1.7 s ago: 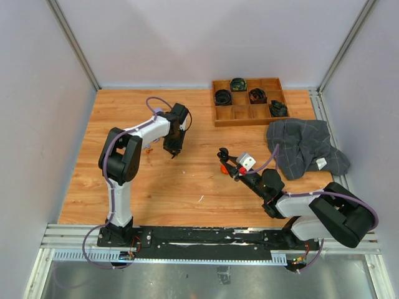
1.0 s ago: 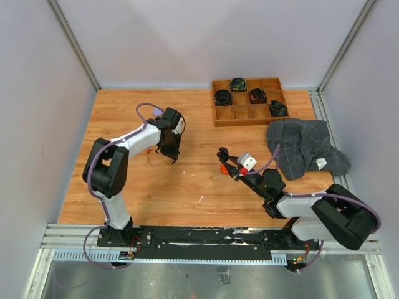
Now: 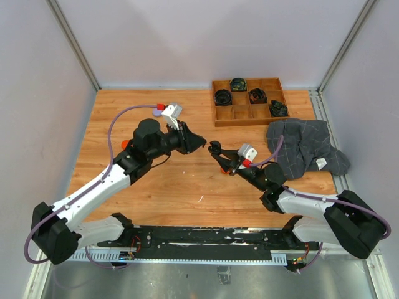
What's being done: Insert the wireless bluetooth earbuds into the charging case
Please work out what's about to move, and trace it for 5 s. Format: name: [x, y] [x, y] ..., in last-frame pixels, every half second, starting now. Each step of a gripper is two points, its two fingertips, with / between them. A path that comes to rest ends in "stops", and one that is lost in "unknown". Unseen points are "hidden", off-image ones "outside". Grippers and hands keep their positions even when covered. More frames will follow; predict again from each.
black charging case: [214, 148] [214, 148] [215, 147] [215, 146] [214, 146] [213, 147] [213, 148] [211, 149] [210, 150] [207, 150] [204, 150]
black earbud: [204, 145] hidden hidden hidden hidden hidden hidden hidden hidden hidden [197, 199]
robot's left gripper: [204, 139]/[206, 140] [213, 140]/[215, 142] [213, 142]/[215, 143] [211, 142]/[216, 144] [209, 142]/[215, 145] [211, 141]/[217, 144] [208, 145]/[214, 148] [210, 146]/[215, 148] [210, 147]/[215, 151] [204, 144]/[209, 147] [191, 144]/[197, 147]
robot's right gripper: [212, 153]/[215, 149] [210, 153]/[213, 148] [211, 152]/[214, 147] [211, 152]/[214, 148] [210, 152]/[213, 148] [209, 154]/[212, 149] [209, 154]/[212, 150] [207, 156]/[210, 151] [205, 159]/[207, 154] [203, 158]/[205, 153] [203, 156]/[205, 152]

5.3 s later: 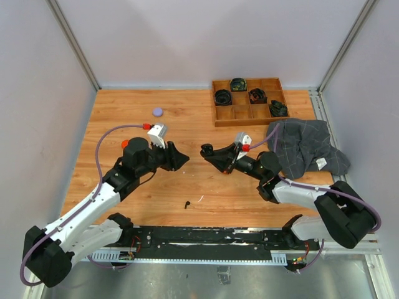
black charging case: [206, 150] [215, 156] [221, 161] [224, 164] [224, 164] [222, 165] [219, 161] [215, 156] [215, 151] stops
robot's left gripper: [182, 154]/[189, 157] [182, 180]/[191, 182] [186, 197]/[196, 199] [184, 200]/[193, 201] [186, 202]/[192, 203] [187, 201]/[190, 201] [191, 174]/[195, 175] [201, 147]/[205, 148] [214, 144]/[217, 146] [216, 146]/[219, 148] [212, 144]/[221, 150]
robot's right gripper: [206, 156]/[208, 152] [215, 163]/[217, 159] [222, 168]/[225, 164] [224, 171]/[227, 167] [224, 170]/[227, 167] [223, 172]/[225, 168] [220, 168]/[222, 164] [214, 164]/[217, 160] [212, 157]/[215, 152] stops

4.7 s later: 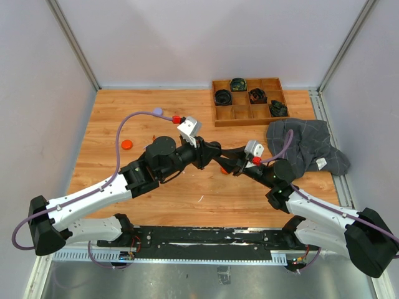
black charging case: [216, 148] [214, 148] [209, 152] [206, 153] [211, 155] [223, 159] [234, 164] [235, 166] [236, 169] stops
robot's left gripper: [216, 146]/[219, 148] [206, 141]/[218, 149] [194, 133]/[205, 142] [205, 147]/[210, 154] [206, 146]/[209, 153] [181, 136]/[192, 139] [140, 135]/[159, 134] [123, 139]/[145, 135] [120, 139]/[142, 134] [115, 141]/[137, 134] [112, 146]/[131, 135]
robot's right gripper: [212, 155]/[215, 150] [211, 155]/[214, 150] [207, 160]/[208, 155] [202, 159]/[204, 154] [203, 157]/[205, 153] [212, 156]/[214, 153] [235, 169]/[239, 168] [233, 172]/[237, 173] [236, 171]/[244, 172] [241, 164]/[255, 162] [247, 163]/[263, 159]

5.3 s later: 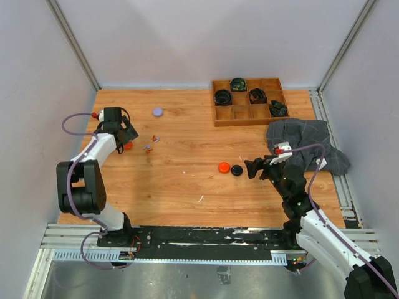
orange charging case: [127, 145] [127, 145] [127, 146] [135, 144] hidden hidden hidden [208, 158] [209, 159] [210, 159] [212, 155]
robot's left gripper: [114, 148]/[131, 136] [119, 148]/[131, 139] [121, 146]/[130, 140] [127, 141]/[137, 136] [162, 150]/[173, 149] [191, 152]/[200, 159] [203, 152]/[209, 163] [207, 152]/[213, 165] [209, 153]/[214, 166] [207, 149]/[215, 170] [197, 142]/[210, 161]
robot's right gripper: [246, 160]/[265, 156] [248, 159]/[267, 154] [248, 159]/[266, 154] [244, 161]/[261, 155] [235, 162]/[251, 154] [225, 157]/[237, 147] [216, 158]/[224, 148] [208, 160]/[213, 153] [206, 164]/[209, 160] [208, 164]/[210, 161] [213, 159]/[214, 155]

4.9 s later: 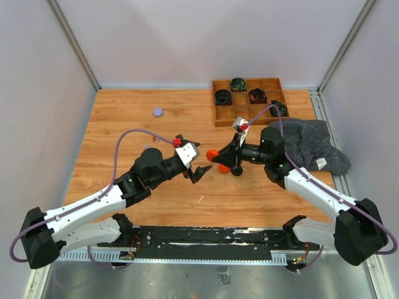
orange charging case: [212, 155] [211, 154] [211, 155] [210, 156] [209, 158] [208, 162] [208, 160] stops
robot's left gripper: [200, 144]/[213, 164] [195, 139]/[206, 153] [202, 144]/[209, 156] [201, 144]/[207, 155] [200, 143]/[206, 152] [196, 139]/[203, 147] [196, 148]/[201, 159] [203, 157]/[205, 164] [204, 159]/[204, 161] [204, 156]/[204, 159] [203, 155]/[204, 161]
robot's right gripper: [213, 158]/[214, 155] [211, 158]/[212, 154] [211, 158]/[211, 154] [210, 161]/[210, 156] [209, 162]/[209, 157] [208, 166]/[208, 162] [208, 163]/[208, 159] [206, 165]/[206, 160] [205, 167]/[205, 160] [203, 167]/[203, 160] [202, 165]/[203, 160]

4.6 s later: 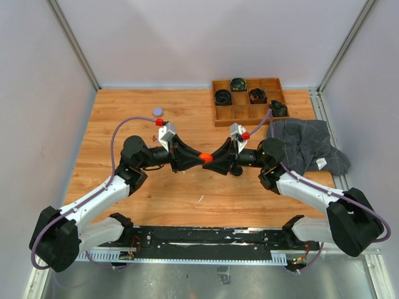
orange charging case: [206, 159] [205, 158] [205, 158] [205, 159] [206, 162] [207, 167] stops
robot's left gripper: [204, 157]/[204, 160] [202, 153]/[204, 162] [199, 149]/[204, 160] [195, 141]/[202, 150] [180, 134]/[194, 139] [158, 140]/[174, 139] [153, 138]/[163, 137] [157, 136]/[164, 135] [156, 137]/[162, 137] [157, 139]/[162, 139] [162, 146]/[165, 146]
robot's right gripper: [203, 166]/[203, 161] [203, 165]/[203, 160] [203, 165]/[203, 160] [203, 167]/[203, 162] [204, 169]/[205, 164] [208, 173]/[209, 168] stops

